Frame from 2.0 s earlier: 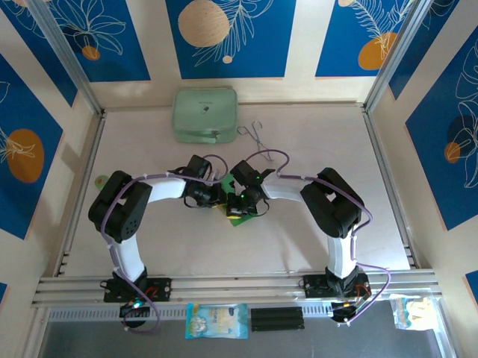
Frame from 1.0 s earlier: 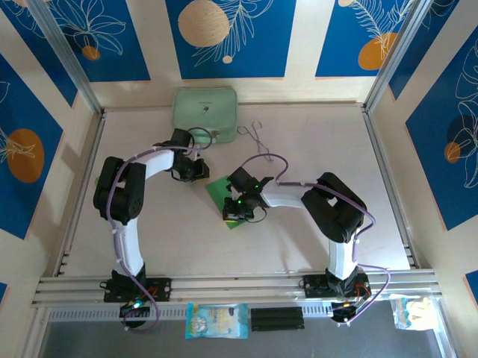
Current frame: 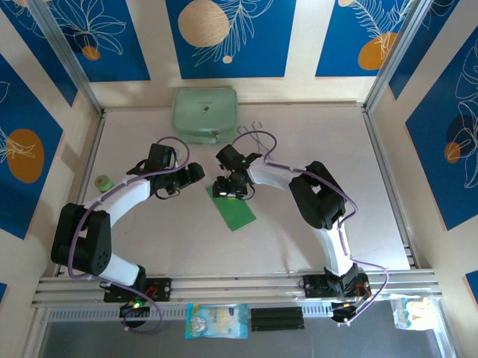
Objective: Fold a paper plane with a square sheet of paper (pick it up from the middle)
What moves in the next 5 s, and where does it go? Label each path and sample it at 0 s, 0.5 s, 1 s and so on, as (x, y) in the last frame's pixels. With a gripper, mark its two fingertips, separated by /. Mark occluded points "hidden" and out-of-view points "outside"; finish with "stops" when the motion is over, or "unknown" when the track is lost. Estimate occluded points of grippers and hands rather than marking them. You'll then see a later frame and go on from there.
green folded paper: (231, 204) (236, 200) (238, 199) (238, 199) (238, 199) (238, 199) (238, 199) (239, 200) (242, 200) (246, 201) (249, 201)
robot's left gripper: (184, 184)/(201, 175) (200, 186)/(217, 177) (224, 189)/(237, 182) (225, 192)/(236, 185) (225, 192)/(236, 185) (225, 192)/(236, 185) (225, 192)/(236, 185) (225, 192)/(236, 185) (234, 185)/(244, 179) (238, 190)/(247, 186) (238, 192)/(246, 188)
robot's right gripper: (219, 196)/(230, 196) (229, 186)/(240, 189) (254, 205)/(266, 211) (254, 212)/(262, 216) (253, 215)/(259, 218) (249, 212)/(253, 214) (252, 212)/(255, 214) (254, 212)/(256, 213) (263, 214)/(263, 214) (266, 218)/(266, 218) (253, 208)/(253, 208)

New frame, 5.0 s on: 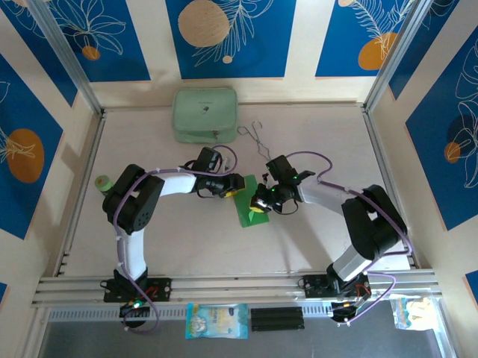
robot's left gripper: (237, 192)/(246, 188) (237, 192)/(244, 189) (238, 192)/(243, 189) (237, 192)/(242, 190) (237, 192)/(242, 190) (237, 192)/(242, 190) (237, 192)/(242, 190) (237, 192)/(242, 190) (236, 180)/(241, 177) (230, 181)/(234, 179) (240, 198)/(241, 198)
robot's right gripper: (253, 208)/(253, 208) (247, 204)/(247, 204) (247, 205)/(247, 205) (246, 204)/(246, 204) (245, 203)/(245, 203) (244, 203)/(244, 203) (245, 203)/(245, 203) (245, 204)/(245, 204) (239, 201)/(245, 205) (243, 203)/(245, 204) (244, 204)/(244, 205)

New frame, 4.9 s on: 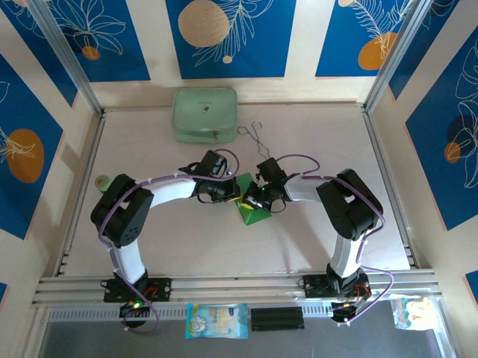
robot's left gripper: (239, 196)/(240, 196) (240, 200)/(240, 200) (240, 201)/(240, 201) (239, 202)/(239, 202) (239, 202)/(239, 202) (239, 202)/(239, 202) (238, 202)/(239, 202) (239, 197)/(240, 197) (247, 210)/(247, 210) (247, 214)/(248, 214) (245, 218)/(245, 218)

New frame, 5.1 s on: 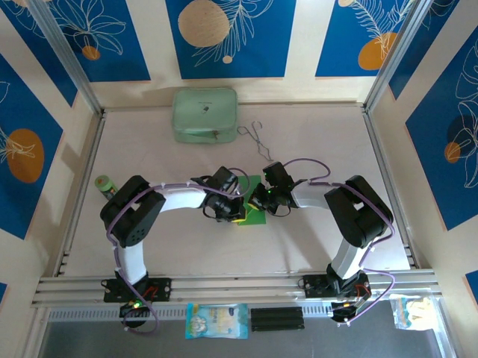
robot's left gripper: (244, 220)/(244, 220) (238, 224)/(239, 224) (241, 215)/(242, 215) (239, 220)/(239, 220) (239, 220)/(239, 220) (239, 220)/(239, 220) (238, 221)/(238, 221) (240, 220)/(240, 220) (246, 209)/(247, 209) (245, 213)/(245, 213) (244, 214)/(244, 214)
robot's right gripper: (251, 204)/(252, 204) (251, 206)/(251, 206) (251, 206)/(251, 206) (252, 206)/(252, 206) (248, 208)/(248, 208) (245, 215)/(245, 215) (253, 207)/(253, 207) (272, 191)/(272, 191) (260, 202)/(261, 203) (253, 206)/(253, 207) (252, 202)/(253, 203)

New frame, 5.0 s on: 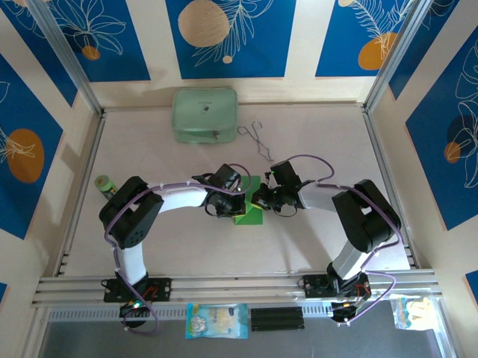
green folded paper: (248, 200) (247, 199) (246, 200) (246, 200) (247, 200) (247, 200) (247, 199) (247, 198) (247, 187) (243, 177) (245, 175)
robot's left gripper: (244, 214)/(244, 214) (247, 213)/(248, 213) (244, 217)/(245, 217) (236, 224)/(239, 224) (244, 204)/(245, 204) (238, 206)/(238, 206) (238, 206)/(238, 205) (238, 205)/(238, 205) (219, 192)/(233, 185) (235, 193)/(246, 183) (240, 186)/(244, 182)
robot's right gripper: (252, 202)/(253, 202) (251, 203)/(252, 203) (251, 203)/(252, 203) (251, 203)/(251, 203) (256, 193)/(261, 197) (254, 201)/(260, 205) (251, 202)/(256, 205) (249, 202)/(251, 203) (250, 188)/(251, 188) (248, 175)/(248, 175) (250, 177)/(251, 177)

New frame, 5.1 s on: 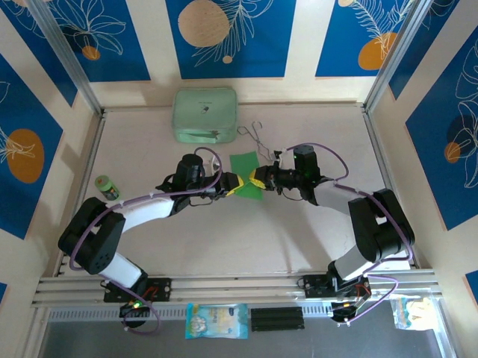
green folded paper: (246, 175) (229, 172) (217, 178) (220, 186) (220, 186) (222, 188) (233, 195) (243, 197) stops
robot's left gripper: (241, 185)/(243, 183) (231, 178)/(231, 178) (213, 184)/(214, 185) (226, 197)/(238, 201) (192, 188)/(213, 183) (172, 193)/(195, 183) (178, 192)/(200, 182) (200, 195)/(219, 186) (216, 207)/(228, 201) (222, 211)/(230, 207) (225, 209)/(233, 205)
robot's right gripper: (250, 176)/(251, 178) (267, 173)/(276, 181) (284, 178)/(295, 186) (287, 183)/(298, 191) (243, 190)/(253, 194) (209, 200)/(218, 202) (233, 213)/(241, 213) (241, 194)/(251, 196) (243, 200)/(252, 203) stops

